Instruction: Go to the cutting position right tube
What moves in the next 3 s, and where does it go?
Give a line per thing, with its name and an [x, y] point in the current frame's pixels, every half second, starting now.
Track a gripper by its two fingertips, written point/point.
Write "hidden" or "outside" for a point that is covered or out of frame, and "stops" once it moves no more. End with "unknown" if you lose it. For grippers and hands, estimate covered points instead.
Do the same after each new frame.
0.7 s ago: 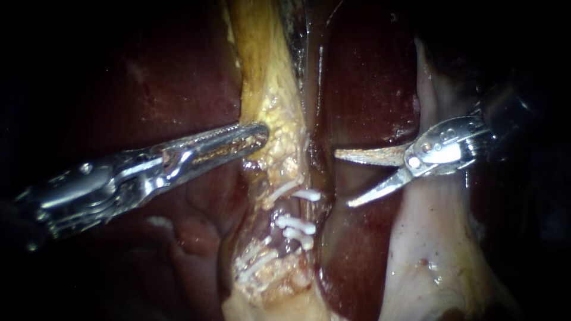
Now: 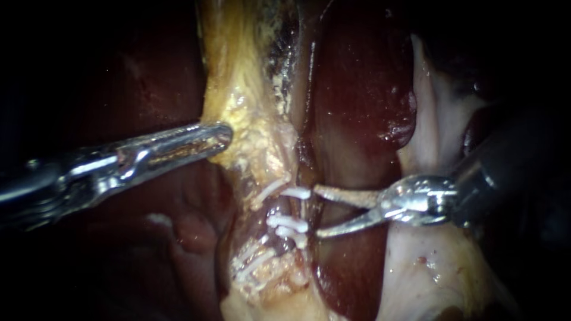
yellow gallbladder: [247, 86] [242, 86] [238, 86] stops
left gripper: [232, 133]/[228, 144] [224, 134]/[220, 146] [215, 136]/[212, 147] [209, 137]/[205, 148] stops
right gripper: [314, 189]/[315, 235] [305, 191]/[304, 231] [296, 193]/[294, 227] [286, 195]/[283, 224] [277, 197]/[271, 229] [269, 202]/[262, 237] [265, 202]/[256, 235]

